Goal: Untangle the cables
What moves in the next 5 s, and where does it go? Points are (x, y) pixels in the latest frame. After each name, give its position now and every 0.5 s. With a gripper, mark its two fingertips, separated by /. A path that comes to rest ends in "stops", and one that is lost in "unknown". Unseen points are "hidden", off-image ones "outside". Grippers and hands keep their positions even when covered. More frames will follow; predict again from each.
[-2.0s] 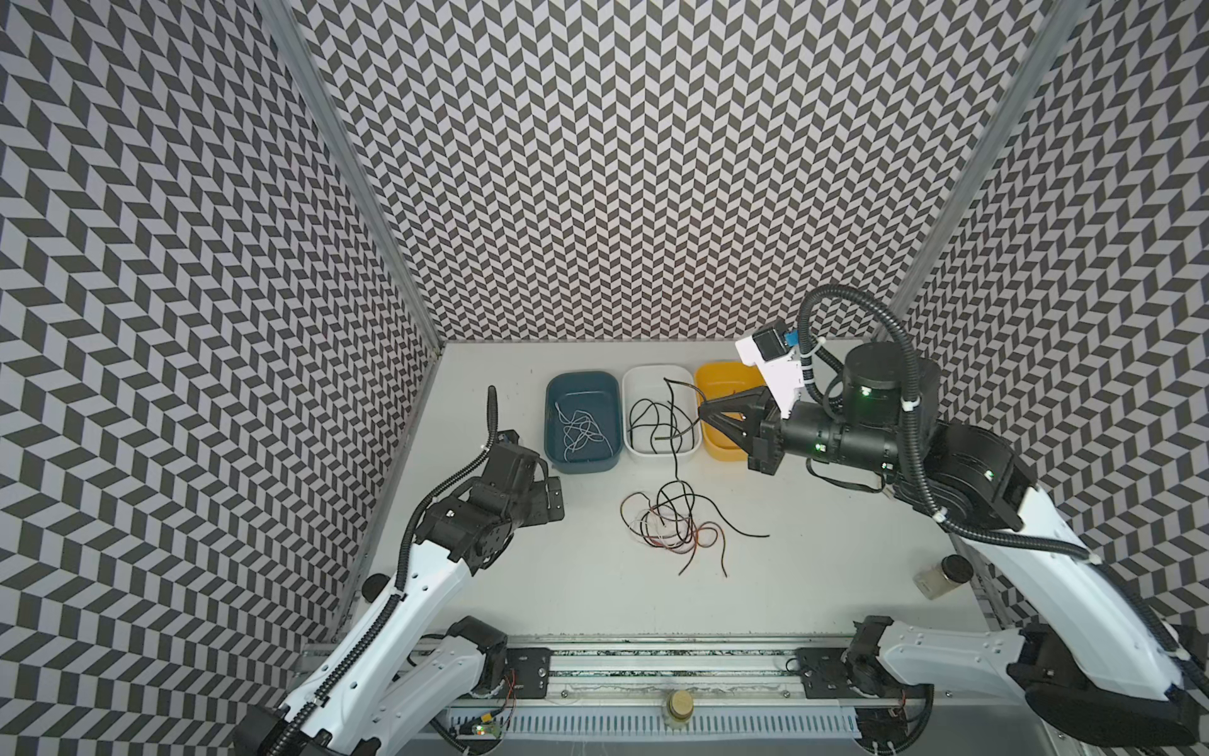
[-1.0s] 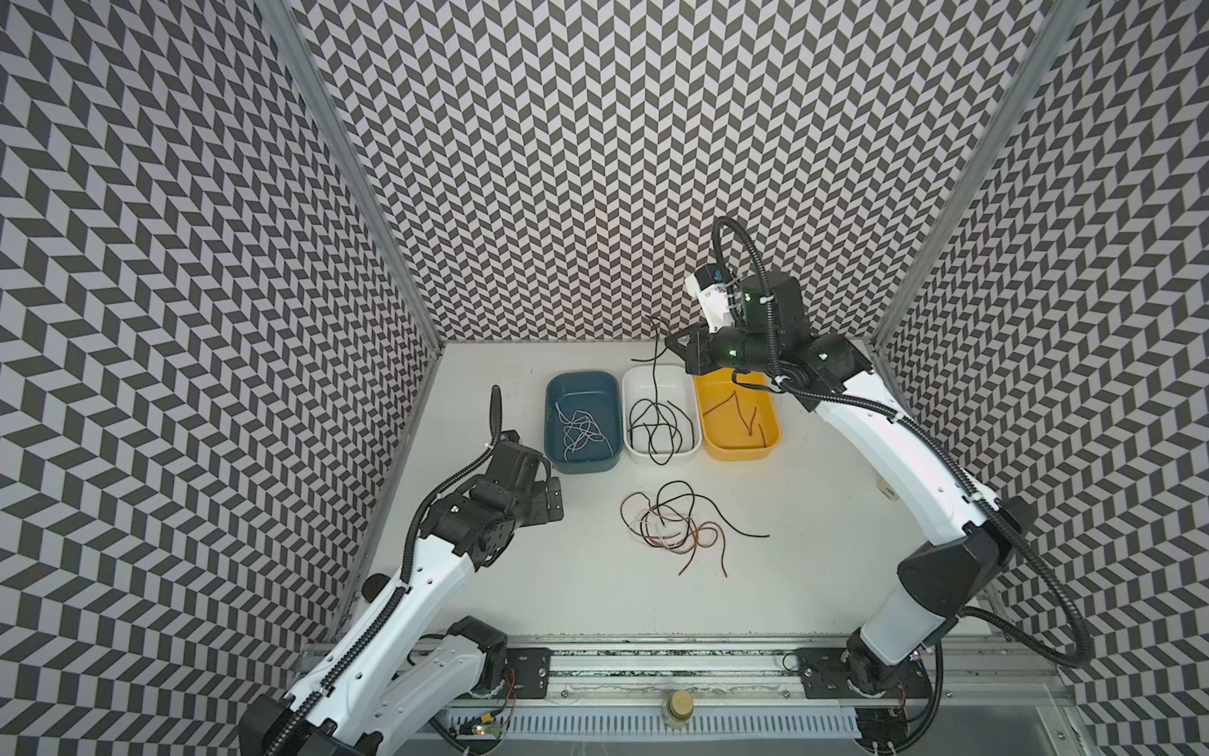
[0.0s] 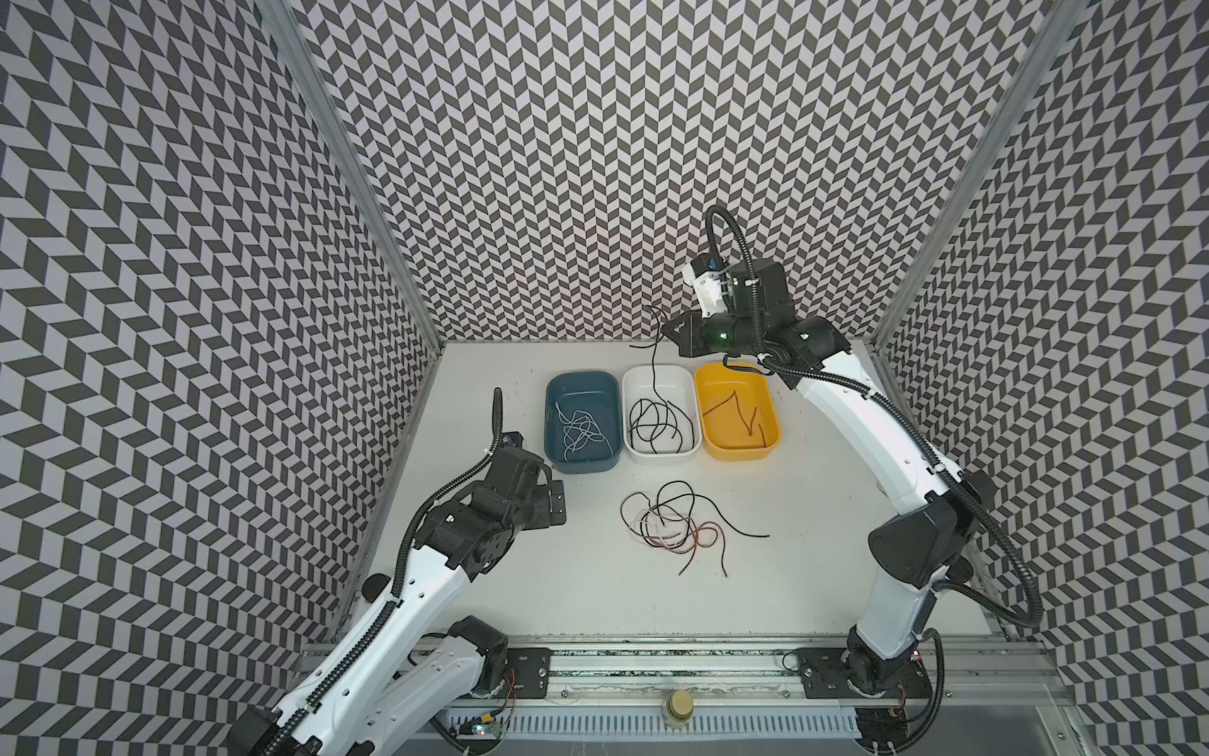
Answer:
right gripper: (663, 329)/(663, 333) (658, 334)/(658, 338) (656, 346)/(656, 350) (659, 367)/(659, 372) (664, 403)/(664, 408) (667, 426)/(667, 432) (669, 431)/(670, 438) (663, 428)/(667, 441) (630, 421)/(636, 434) (614, 420)/(622, 431) (610, 418)/(618, 427)

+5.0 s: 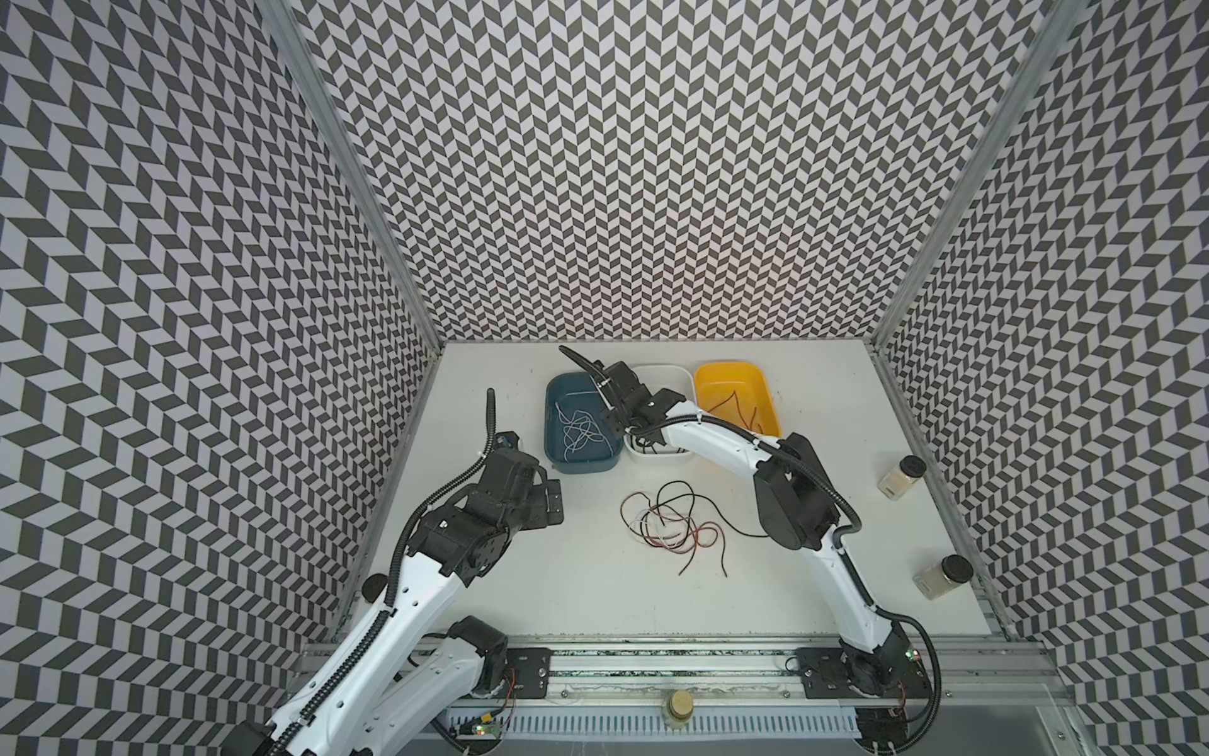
left gripper: (557, 488)/(559, 518) (557, 488)/(559, 518) (557, 488)/(559, 518) (557, 488)/(559, 518) (557, 488)/(559, 518) (557, 488)/(559, 518) (556, 488)/(558, 519) (552, 491)/(555, 523) (546, 495)/(550, 527) (537, 500)/(542, 532) (535, 499)/(540, 533)
right gripper: (610, 418)/(618, 427) (606, 416)/(612, 423) (609, 416)/(612, 420) (620, 412)/(623, 416) (640, 408)/(642, 413) (644, 419)/(646, 424) (650, 431)/(655, 441) (674, 453)/(680, 467) (686, 483)/(694, 498) (681, 523)/(690, 538) (677, 534)/(683, 545)

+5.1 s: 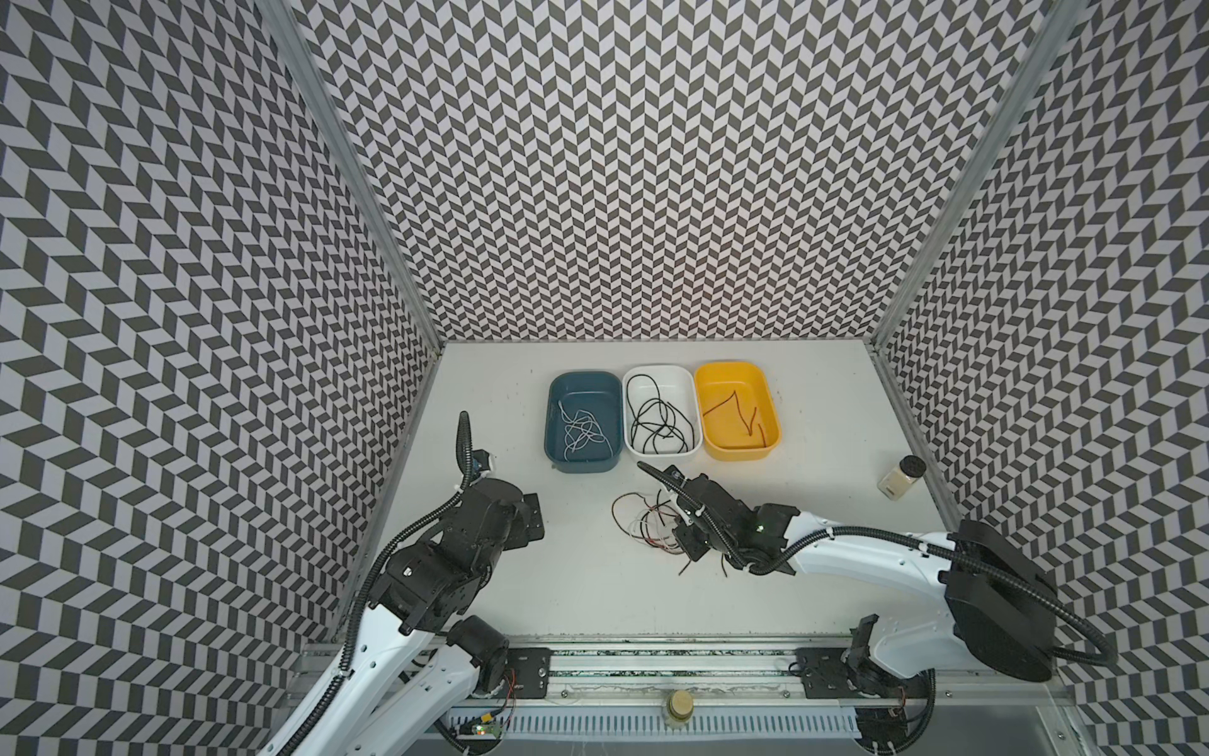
red cable: (650, 524) (648, 524) (645, 521) (641, 519) (637, 517) (634, 514) (640, 508) (669, 488) (706, 454) (733, 416) (735, 408)
right gripper: (676, 535)/(682, 544) (691, 522)/(697, 535) (677, 530)/(683, 542) (663, 535)/(671, 546) (655, 527)/(661, 537) (648, 524)/(653, 531) (654, 518)/(658, 524) (691, 500)/(694, 505) (732, 470)/(733, 475) (756, 421)/(758, 427) (739, 403)/(741, 408)

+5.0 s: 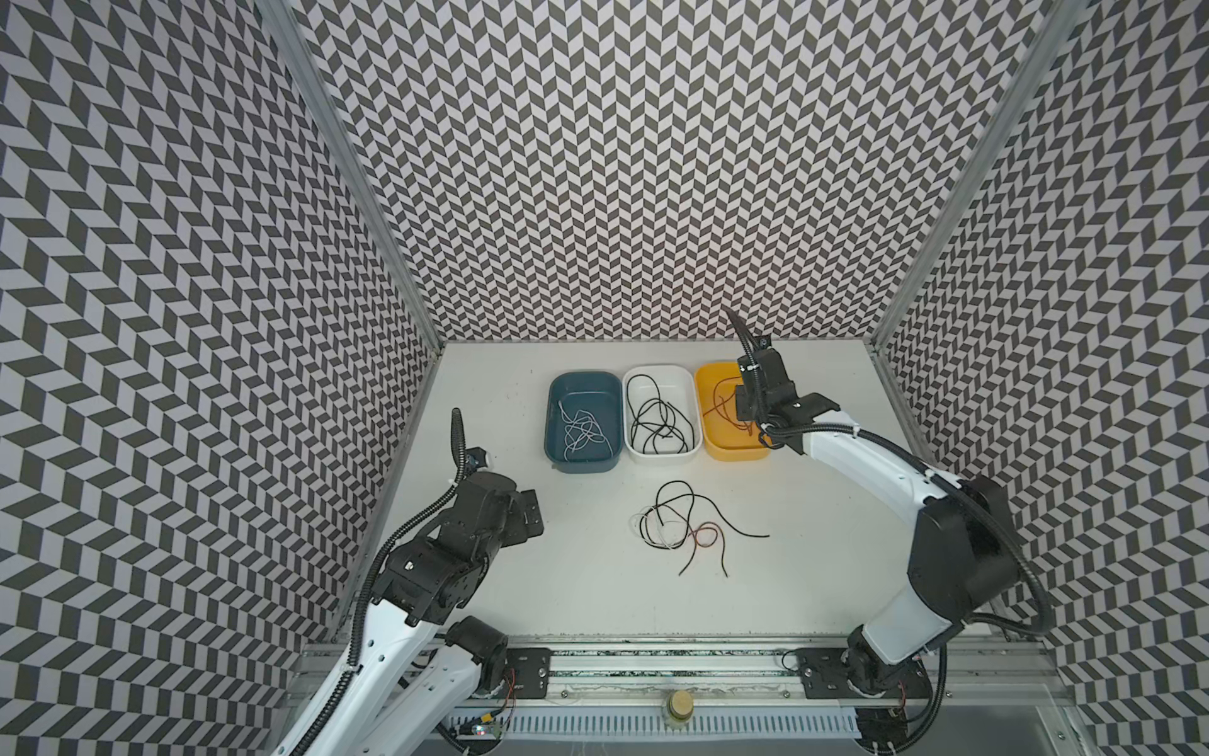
red cable: (705, 544) (705, 544) (705, 544) (705, 544) (705, 544) (705, 544) (705, 544) (705, 544) (705, 543) (719, 525) (739, 499)
right gripper: (739, 403)/(741, 408) (730, 411)/(733, 418) (733, 408)/(736, 419) (740, 404)/(742, 419) (728, 455)/(731, 471) (716, 507)/(719, 524) (706, 539)/(709, 555) (702, 541)/(705, 553) (706, 544)/(708, 550) (722, 528)/(724, 534) (748, 498)/(749, 503)

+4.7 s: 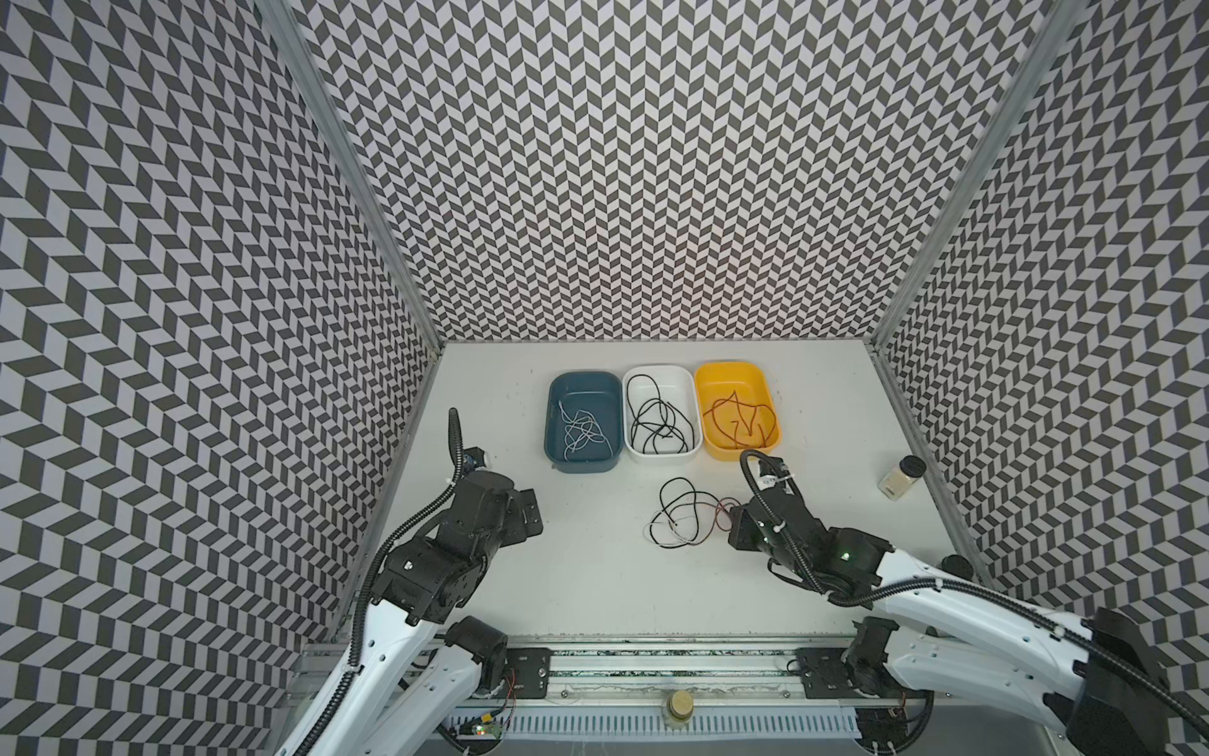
red cable: (727, 516) (747, 488) (761, 456) (753, 412) (746, 405) (742, 409) (741, 420) stops
right gripper: (731, 520)/(733, 525) (759, 483)/(760, 489) (782, 442)/(782, 447) (779, 384)/(779, 390) (765, 366)/(765, 372) (749, 376)/(749, 382) (731, 404)/(731, 410) (726, 413)/(728, 423) (731, 403)/(733, 418) (740, 429)/(742, 444) (730, 490)/(735, 506)

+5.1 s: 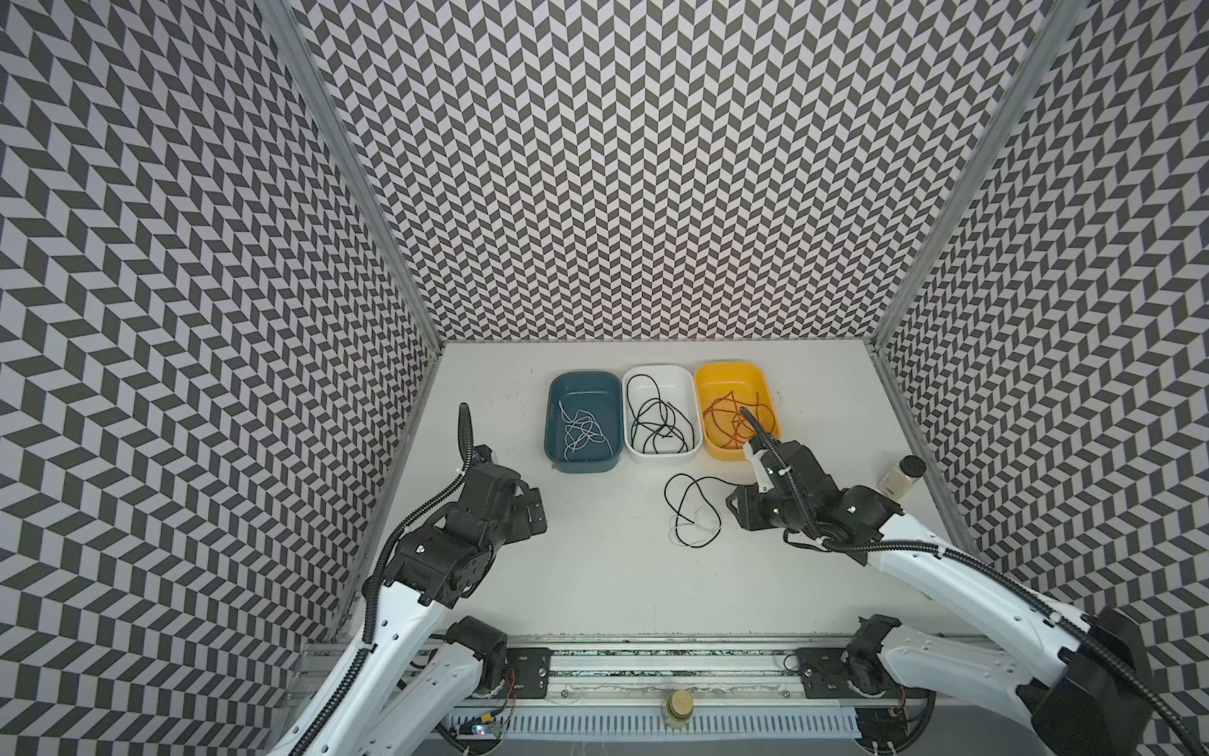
white cable: (691, 529) (691, 529) (691, 529) (691, 529) (691, 531) (693, 530) (700, 517) (692, 491) (691, 446) (683, 400) (670, 391)
right gripper: (727, 499)/(733, 516) (704, 530)/(711, 547) (699, 535)/(706, 550) (697, 538)/(704, 548) (698, 540)/(702, 547) (703, 533)/(705, 539) (716, 504)/(718, 510) (713, 466)/(715, 471) (712, 412)/(714, 416) (704, 354)/(704, 359) (692, 341)/(692, 347)

